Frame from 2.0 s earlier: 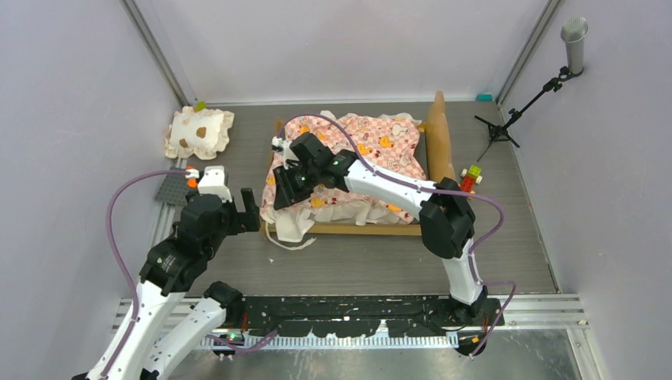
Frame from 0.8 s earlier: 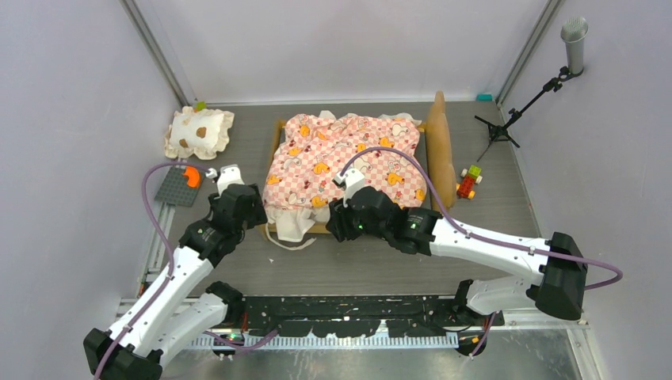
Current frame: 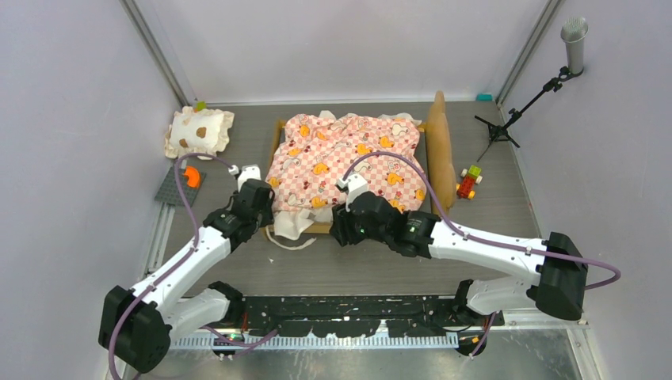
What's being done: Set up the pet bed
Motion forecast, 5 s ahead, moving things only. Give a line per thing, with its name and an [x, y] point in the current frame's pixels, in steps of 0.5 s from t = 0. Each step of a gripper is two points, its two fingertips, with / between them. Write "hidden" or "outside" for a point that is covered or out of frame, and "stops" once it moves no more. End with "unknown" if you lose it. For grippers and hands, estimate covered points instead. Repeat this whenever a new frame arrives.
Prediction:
wooden pet bed frame: [362, 171] [367, 169] [372, 168] [375, 166] [377, 165] [377, 165] [378, 166] [378, 167] [375, 165] [373, 162] [370, 157]
pink checkered cushion with ties: [344, 171] [351, 169] [355, 168] [357, 166] [358, 164] [358, 164] [359, 165] [361, 168] [359, 166] [357, 163] [355, 155]
robot's left gripper: [255, 215]/[267, 213] [269, 215]/[271, 215] [273, 207]/[275, 206] [275, 207]/[277, 207] [275, 202]/[277, 202] [275, 203]/[278, 203] [278, 208]/[281, 208] [279, 213]/[282, 212] [276, 206]/[279, 206] [275, 203]/[277, 203] [275, 187]/[278, 186]
robot's right gripper: [331, 232]/[342, 226] [338, 240]/[348, 234] [322, 250]/[334, 243] [300, 239]/[316, 233] [297, 228]/[316, 224] [301, 219]/[311, 218] [316, 233]/[316, 233] [305, 250]/[305, 250] [303, 247]/[303, 247] [305, 249]/[305, 249] [305, 229]/[305, 229]

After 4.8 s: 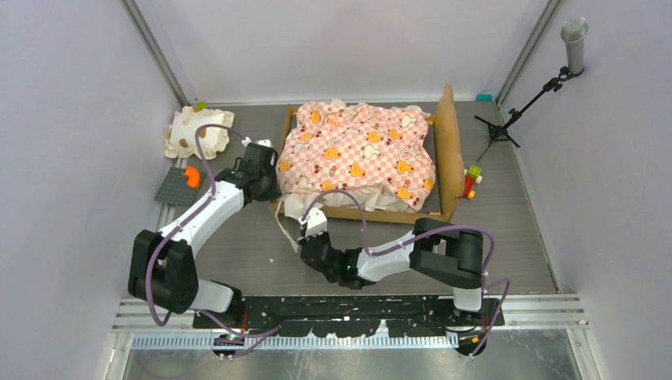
robot's left gripper: [274, 194]/[276, 194] [263, 176]/[280, 173] [257, 213]/[272, 208] [276, 224]/[290, 221] [281, 224]/[291, 221] [288, 224]/[288, 224] [279, 241]/[280, 241] [278, 246]/[278, 245] [276, 247]/[276, 247] [275, 248]/[276, 248] [280, 241]/[280, 240]
robot's right gripper: [304, 237]/[304, 237] [304, 231]/[304, 231] [303, 234]/[303, 234] [302, 235]/[302, 235] [301, 235]/[301, 235] [304, 238]/[304, 238] [302, 239]/[302, 239] [295, 251]/[295, 251] [287, 264]/[291, 263] [297, 274]/[303, 272] [316, 257]/[322, 255]

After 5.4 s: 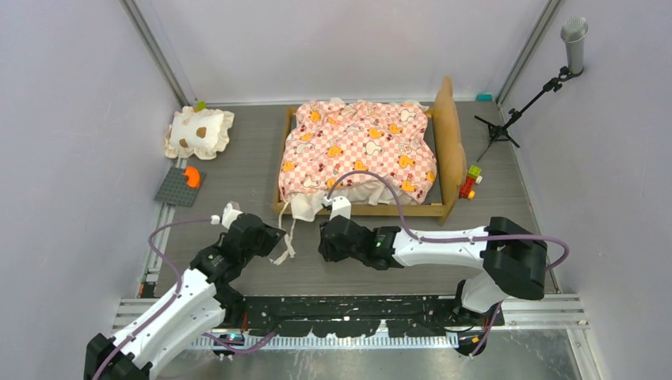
robot's left gripper: [283, 233]/[283, 232] [286, 236]/[292, 226] [275, 236]/[283, 230] [270, 253]/[280, 248] [277, 257]/[287, 255] [282, 263]/[286, 263] [285, 255]/[286, 255] [287, 244]/[288, 244] stops
robot's right gripper: [321, 249]/[326, 247] [327, 245]/[334, 243] [331, 246]/[337, 243] [328, 249]/[334, 247] [324, 251]/[331, 248] [324, 251]/[331, 248] [320, 250]/[326, 244] [303, 258]/[306, 243] [292, 246]/[294, 232] [290, 245]/[292, 234] [287, 240]/[288, 235]

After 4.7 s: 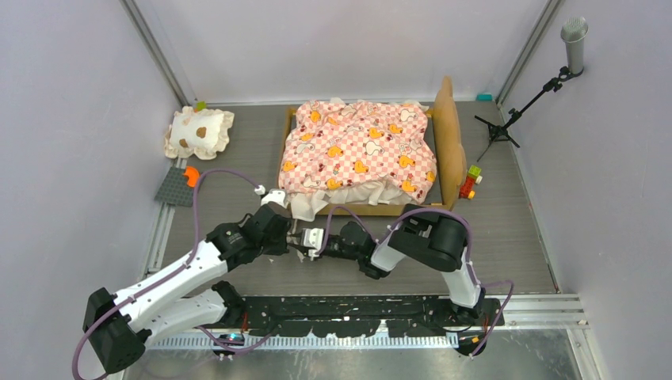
robot's left gripper: [284, 243]/[285, 243] [285, 243]/[286, 243] [273, 236]/[289, 235] [274, 231]/[290, 228] [281, 226]/[296, 222] [283, 225]/[295, 222] [288, 222]/[289, 222] stops
robot's right gripper: [287, 242]/[288, 235] [287, 239]/[288, 237] [293, 243]/[293, 243] [295, 240]/[295, 240] [295, 238]/[295, 238] [297, 239]/[297, 239] [297, 240]/[297, 240] [298, 231]/[298, 231] [298, 224]/[298, 224] stops

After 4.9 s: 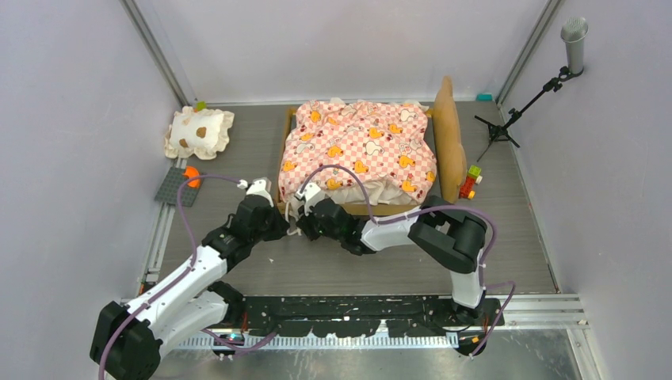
robot's left gripper: [287, 224]/[287, 224] [289, 225]/[289, 225] [289, 226]/[290, 226] [285, 227]/[291, 226] [279, 227]/[287, 225] [261, 219]/[280, 215] [262, 215]/[280, 210] [269, 211]/[282, 206] [271, 206]/[281, 203] [275, 205]/[277, 204] [276, 204]/[277, 203]
robot's right gripper: [298, 223]/[298, 223] [296, 222]/[296, 222] [290, 223]/[290, 223] [288, 223]/[288, 223] [287, 221]/[287, 221] stops

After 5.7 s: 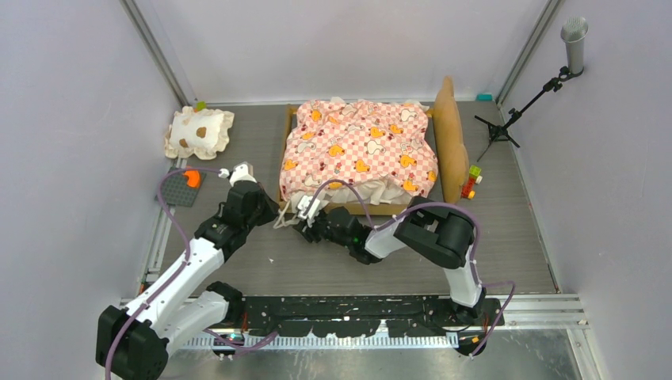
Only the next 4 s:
robot's left gripper: [276, 205]/[277, 205] [277, 206]/[277, 205] [277, 206]/[278, 206] [269, 207]/[270, 206] [249, 198]/[250, 198] [246, 191]/[247, 191] [239, 190]/[240, 190] [250, 208]/[250, 208] [256, 236]/[268, 227]
robot's right gripper: [294, 224]/[299, 216] [296, 224]/[301, 215] [295, 220]/[295, 220] [306, 231]/[306, 231] [316, 230]/[316, 230] [335, 225]/[335, 225] [344, 224]/[344, 224] [343, 230]/[348, 227] [346, 233]/[364, 222]

